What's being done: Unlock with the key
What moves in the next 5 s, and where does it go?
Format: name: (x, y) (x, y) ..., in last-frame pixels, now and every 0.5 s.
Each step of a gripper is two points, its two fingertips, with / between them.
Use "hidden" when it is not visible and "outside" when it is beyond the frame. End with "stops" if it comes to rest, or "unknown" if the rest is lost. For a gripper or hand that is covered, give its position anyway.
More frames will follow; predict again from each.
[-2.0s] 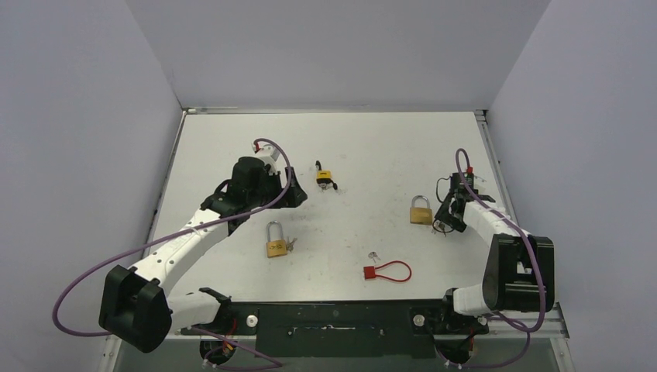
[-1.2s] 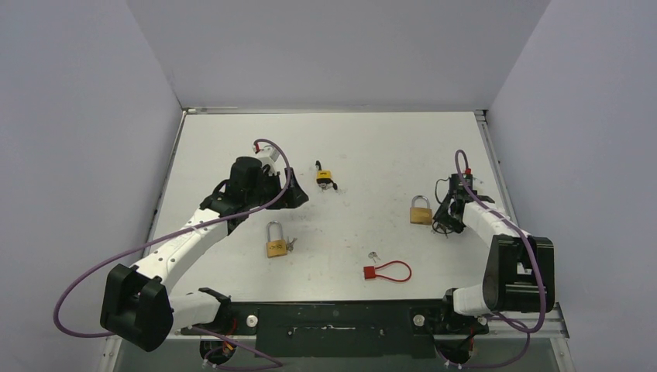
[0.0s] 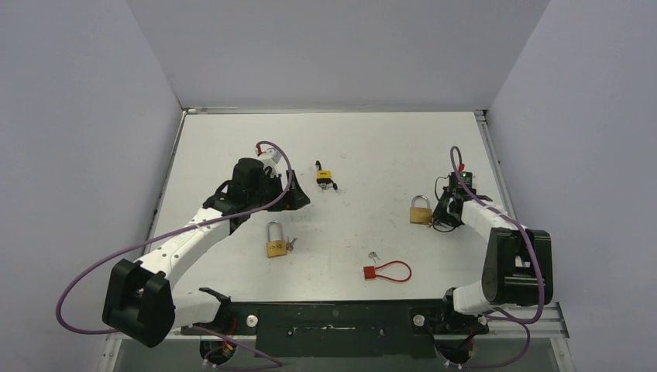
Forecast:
silver keys on a ring: (435, 224) (436, 223) (410, 215) (383, 207) (356, 200) (357, 200) (355, 182) (347, 164) (345, 161) (343, 184) (342, 207)
robot's left gripper: (287, 201)/(308, 200) (292, 202)/(312, 201) (311, 194)/(328, 192) (338, 190)/(350, 203) (358, 196)/(359, 207) (363, 202)/(363, 204) (360, 176)/(361, 176) (351, 156)/(351, 155) (349, 155)/(349, 154) (349, 156)/(348, 154) (300, 183)/(315, 176)
robot's right gripper: (436, 218)/(440, 220) (440, 219)/(442, 220) (402, 203)/(404, 204) (362, 191)/(364, 191) (355, 194)/(357, 194) (354, 192)/(358, 192) (359, 180)/(369, 179) (352, 168)/(354, 167) (350, 165)/(352, 164) (348, 163)/(348, 163) (353, 189)/(355, 188)

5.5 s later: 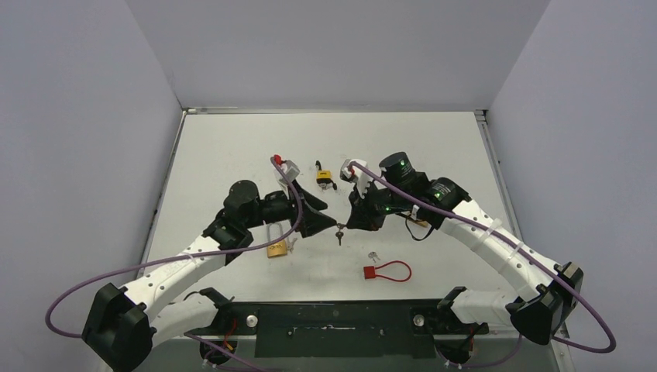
silver keys on a ring: (340, 232) (340, 238) (341, 244) hidden (339, 197) (335, 185) (332, 191) (331, 197) stops
robot's left gripper: (327, 205)/(336, 220) (339, 226)/(340, 236) (344, 241)/(344, 243) (347, 218)/(347, 220) (337, 185)/(337, 186) (332, 176)/(332, 177) (333, 174)/(333, 175) (325, 173)/(324, 176) (328, 184)/(325, 192) (329, 189)/(332, 197) (321, 186)/(328, 197)
robot's right gripper: (347, 225)/(348, 223) (345, 237)/(346, 234) (345, 241)/(345, 238) (334, 222)/(344, 194) (343, 192)/(355, 173) (331, 195)/(335, 183) (329, 187)/(330, 183) (329, 192)/(329, 190) (332, 186)/(333, 184) stops

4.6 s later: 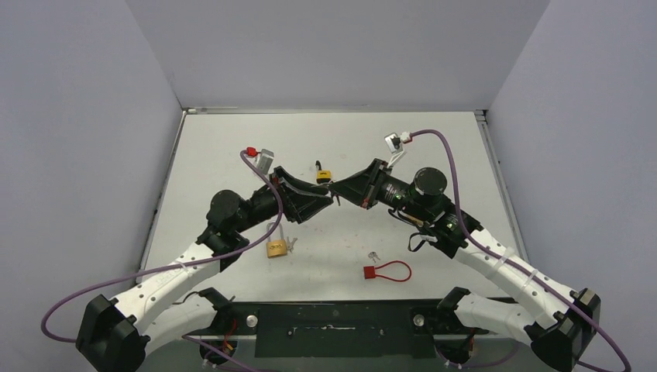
silver keys on a ring: (334, 193) (333, 197) (331, 200) (329, 207) (334, 226) (335, 228) (340, 215) (342, 207) stops
robot's left gripper: (327, 189)/(332, 197) (320, 185)/(328, 197) (322, 192)/(323, 193) (325, 203)/(326, 205) (329, 217)/(329, 219) (330, 218)/(330, 219) (331, 194)/(330, 204) (332, 186)/(331, 191) (336, 187)/(336, 188) (337, 192)/(337, 193) (338, 194)/(338, 195)
robot's right gripper: (330, 185)/(331, 185) (328, 190)/(329, 189) (329, 194)/(330, 193) (333, 194)/(342, 186) (330, 211)/(331, 206) (330, 218)/(330, 217) (338, 207)/(338, 205) (342, 196)/(343, 194) (341, 194)/(341, 192) (341, 196)/(341, 192) (338, 203)/(339, 200)

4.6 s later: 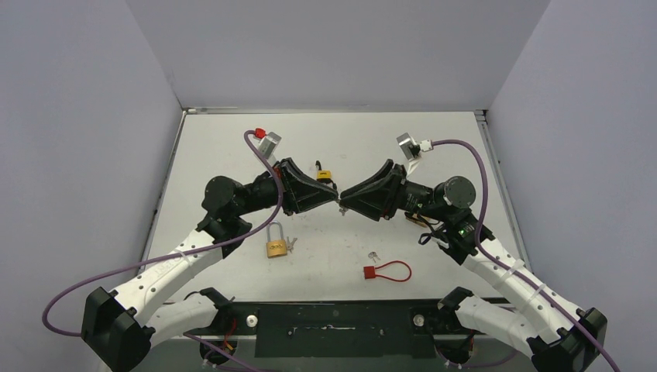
silver keys on a ring: (342, 207) (343, 211) (340, 215) (352, 196) (414, 193) hidden hidden hidden hidden hidden hidden
robot's left gripper: (338, 192)/(337, 193) (338, 195)/(338, 196) (338, 196)/(338, 197) (319, 168)/(330, 178) (357, 179)/(381, 188) (390, 196)/(418, 206) (402, 211)/(429, 222) (405, 209)/(430, 219) (398, 210)/(416, 216) (345, 218)/(368, 222) (340, 218)/(367, 226)
robot's right gripper: (340, 199)/(341, 193) (338, 205)/(339, 199) (339, 204)/(339, 202) (353, 187)/(354, 186) (417, 183)/(419, 184) (467, 207)/(469, 209) (466, 214)/(469, 216) (468, 216)/(470, 218) (471, 212)/(473, 214) (461, 212)/(463, 214) (453, 213)/(455, 215)

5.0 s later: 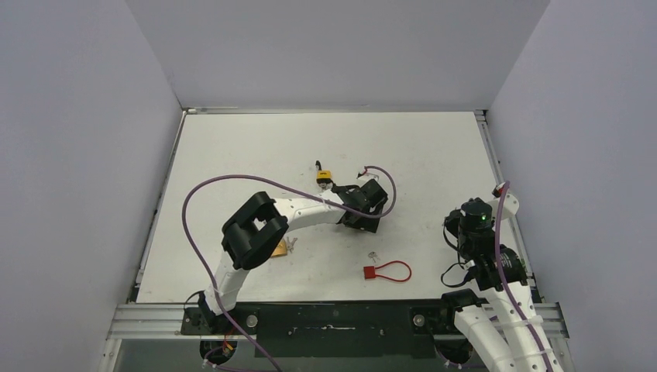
brass padlock: hidden (353, 218) (338, 212) (331, 209) (329, 206) (328, 205) (327, 204) (326, 203) (325, 194) stops
silver keys on a ring: hidden hidden (362, 236) (348, 242) (339, 230) (338, 223) (335, 220) (335, 217) (332, 212) stops
robot's left gripper: (340, 218)/(367, 226) (344, 217)/(364, 222) (319, 220)/(340, 218) (326, 216)/(343, 206) (327, 214)/(340, 201) (328, 212)/(340, 198) (326, 211)/(338, 196) (327, 212)/(337, 196) (324, 202)/(335, 188) stops
robot's right gripper: (453, 213)/(455, 215) (446, 213)/(448, 214) (390, 222)/(391, 222) (349, 239)/(351, 239) (340, 225)/(342, 225) (339, 218)/(341, 218) (336, 215)/(338, 215) (335, 210)/(337, 210) (333, 209)/(351, 207) (331, 213)/(340, 212) (333, 207)/(338, 207)

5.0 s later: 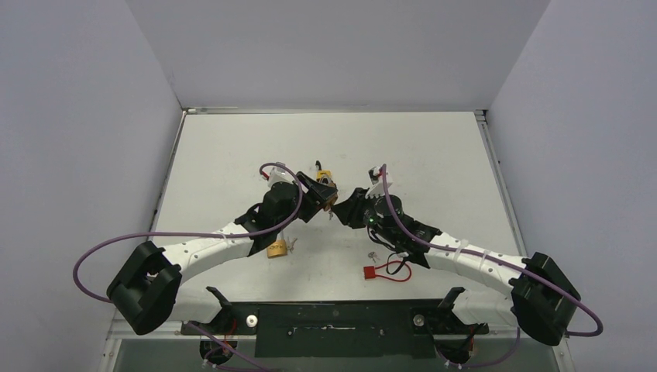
brass padlock: (324, 192) (323, 192) (325, 186) (332, 185) (341, 191) (350, 199) (354, 199) (355, 201) (354, 205) (352, 207) (351, 201)
silver keys on a ring: (331, 212) (331, 212) (334, 207) (334, 208) (337, 216) (341, 226) (346, 229) (347, 233) (346, 237) (344, 238) (341, 230)
robot's left gripper: (324, 202)/(335, 189) (324, 203)/(334, 190) (326, 197)/(334, 184) (327, 193)/(338, 186) (338, 201)/(350, 211) (344, 203)/(352, 215) (353, 201)/(355, 210) (356, 208)/(351, 221) (355, 208)/(351, 220) (355, 212)/(349, 224) (355, 207)/(352, 219)
robot's right gripper: (333, 207)/(338, 207) (331, 206)/(333, 206) (337, 199)/(339, 200) (349, 190)/(360, 193) (353, 177)/(371, 173) (354, 189)/(372, 186) (373, 182)/(384, 180) (356, 184)/(366, 181) (365, 191)/(374, 183) (352, 190)/(359, 182) (354, 184)/(355, 183)

